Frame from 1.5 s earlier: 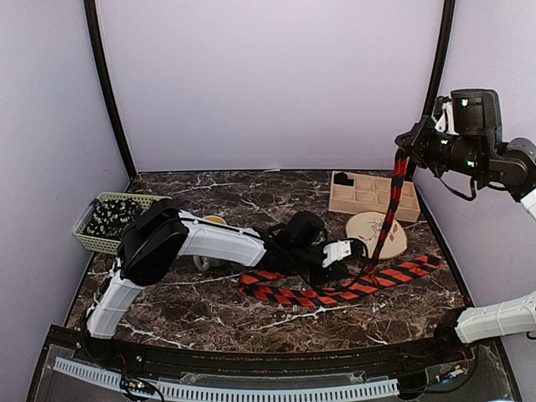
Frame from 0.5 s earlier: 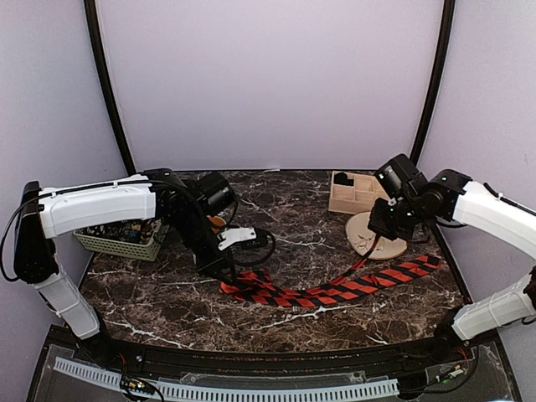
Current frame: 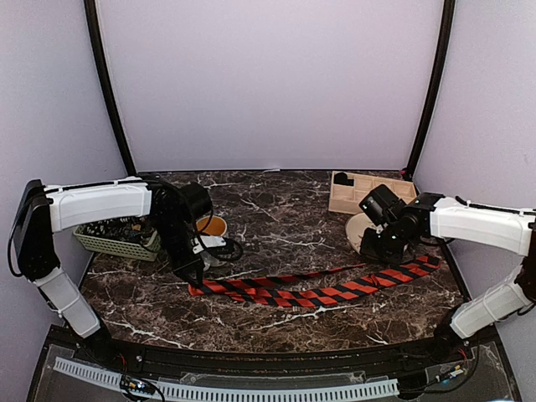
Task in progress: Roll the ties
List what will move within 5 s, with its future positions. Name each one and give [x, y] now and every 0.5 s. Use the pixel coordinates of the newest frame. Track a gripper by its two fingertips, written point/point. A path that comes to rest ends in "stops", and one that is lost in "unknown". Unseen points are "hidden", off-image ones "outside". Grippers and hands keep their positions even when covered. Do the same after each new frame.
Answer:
red and black striped tie: [317, 289] [310, 292] [304, 295] [300, 296] [298, 296] [293, 294] [293, 294] [293, 294] [291, 295] [280, 302] [280, 302]
robot's left gripper: [199, 287]/[199, 287] [177, 303]/[178, 305] [182, 252]/[192, 272] [275, 279]/[281, 289] [235, 292]/[238, 297] [231, 268]/[236, 282] [295, 220]/[312, 244] [313, 269]/[321, 282] [292, 284]/[293, 285] [275, 284]/[276, 285] [301, 302]/[301, 303]
robot's right gripper: [367, 257]/[372, 259] [364, 258]/[387, 265] [356, 251]/[373, 256] [356, 267]/[367, 269] [351, 291]/[360, 292] [345, 294]/[354, 295] [356, 258]/[367, 262] [359, 271]/[369, 276] [345, 287]/[353, 290] [327, 291]/[337, 294] [347, 287]/[354, 291]

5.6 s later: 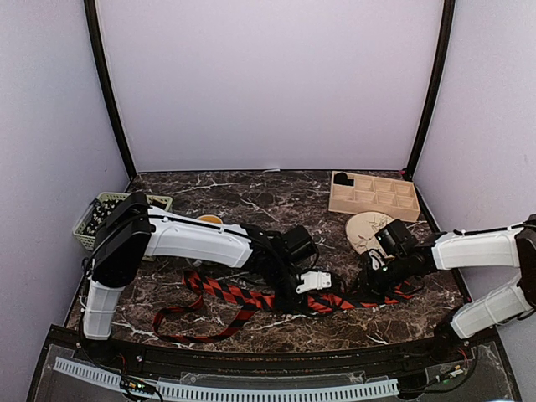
red and black striped tie: [280, 302] [282, 302] [284, 301] [285, 301] [286, 301] [286, 301] [286, 301] [286, 301] [288, 300] [292, 300] [297, 300]
robot's left gripper: [305, 309]/[305, 311] [316, 304]/[316, 305] [320, 303]/[320, 305] [321, 303]/[321, 305] [321, 303]/[321, 305] [321, 303]/[321, 305] [321, 303]/[321, 305] [322, 303]/[323, 305] [323, 303]/[323, 306] [304, 280]/[310, 294] [290, 277]/[294, 282]
robot's right gripper: [348, 295]/[355, 299] [348, 296]/[354, 299] [343, 286]/[351, 290] [338, 284]/[345, 288] [336, 286]/[344, 290] [336, 286]/[343, 291] [335, 286]/[343, 291] [338, 289]/[345, 293] [341, 290]/[342, 290] [349, 286]/[350, 287] [360, 291]/[361, 291]

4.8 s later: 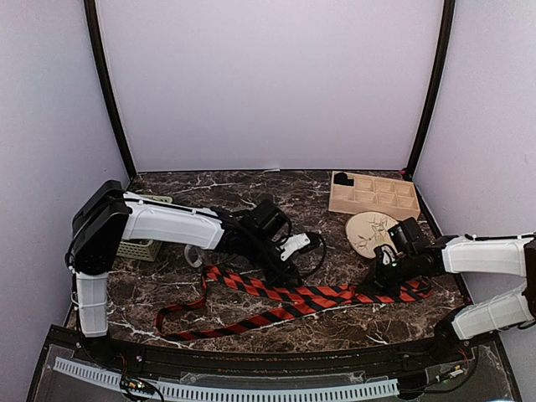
white mug with yellow interior: [207, 241] [207, 241] [207, 241] [207, 241] [207, 241] [207, 241] [207, 241] [205, 238] [209, 214] [207, 207] [207, 206]
robot's left gripper: [295, 275]/[300, 284] [284, 283]/[285, 284] [281, 282]/[281, 283] [280, 283]/[280, 283] [281, 281]/[288, 287] [240, 257]/[255, 265] [202, 260]/[223, 259] [205, 259]/[222, 255] [218, 232]/[232, 228] [209, 250]/[232, 245] [180, 293]/[204, 284]
robot's right gripper: [358, 288]/[359, 289] [368, 292]/[368, 292] [408, 288]/[408, 289] [408, 293]/[409, 293] [414, 286]/[418, 289] [395, 254]/[413, 270] [365, 242]/[382, 257] [364, 240]/[381, 255] [364, 240]/[380, 255] [335, 236]/[352, 248] [270, 263]/[289, 265]

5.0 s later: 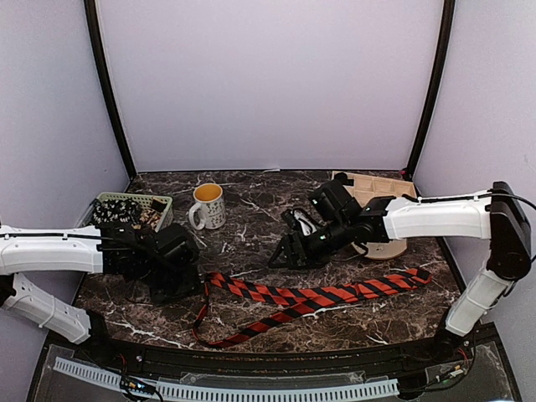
robot's left gripper: [179, 297]/[202, 289] [178, 324]/[198, 319] [183, 324]/[203, 318] [187, 317]/[214, 311] [188, 317]/[207, 313] [182, 319]/[183, 318] [182, 287]/[183, 287] [178, 259]/[179, 259] [169, 248]/[197, 238] [235, 235]/[262, 246] [245, 209]/[269, 221]
robot's right gripper: [270, 265]/[289, 266] [258, 279]/[272, 279] [254, 284]/[268, 284] [252, 286]/[265, 285] [245, 286]/[257, 285] [234, 303]/[245, 301] [245, 291]/[257, 289] [265, 269]/[279, 267] [288, 258]/[303, 257] [342, 250]/[360, 258] [384, 257]/[399, 273]

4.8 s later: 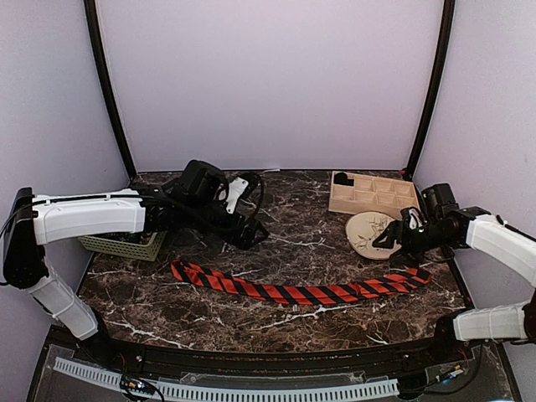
red and black striped tie: [301, 293] [301, 293] [308, 289] [317, 287] [326, 285] [326, 285] [324, 286] [324, 286] [325, 285] [325, 285] [317, 287]
robot's left gripper: [241, 220]/[267, 235] [252, 211]/[273, 225] [253, 214]/[271, 234] [261, 247]/[271, 271] [257, 258]/[267, 279] [236, 283]/[247, 295] [226, 260]/[235, 289] [222, 275]/[223, 301] [222, 275]/[224, 287] [253, 267]/[256, 289] [251, 282]/[251, 290]
robot's right gripper: [374, 244]/[390, 258] [387, 266]/[401, 285] [405, 264]/[412, 286] [420, 255]/[429, 275] [384, 240]/[399, 265] [365, 243]/[382, 266] [362, 243]/[378, 265] [361, 242]/[377, 263] [360, 240]/[377, 262] [360, 238]/[377, 259] [364, 242]/[383, 263]

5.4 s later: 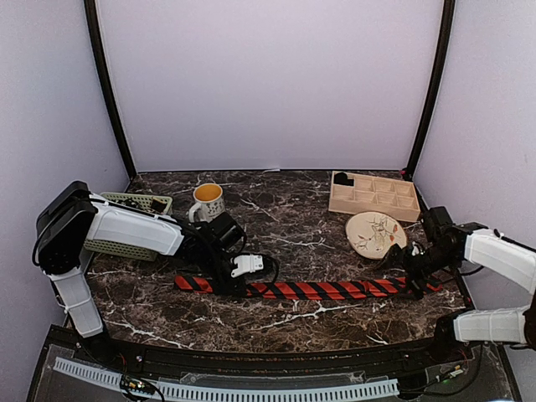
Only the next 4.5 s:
red and black striped tie: [309, 289] [309, 289] [309, 289] [308, 289] [308, 289] [319, 286] [337, 281] [339, 278] [343, 272] [343, 272]
robot's left gripper: [243, 285]/[244, 293] [243, 285]/[244, 293] [242, 283]/[243, 294] [241, 263]/[247, 288] [233, 245]/[246, 270] [225, 213]/[250, 229] [237, 224]/[260, 238] [240, 225]/[262, 241] [244, 236]/[260, 253] [256, 268]/[264, 285]
robot's right gripper: [374, 270]/[395, 295] [385, 274]/[408, 296] [389, 264]/[414, 285] [367, 251]/[386, 271] [318, 262]/[339, 276] [339, 271]/[358, 285] [366, 264]/[388, 280] [385, 267]/[406, 285] [398, 250]/[418, 268] [373, 243]/[392, 259]

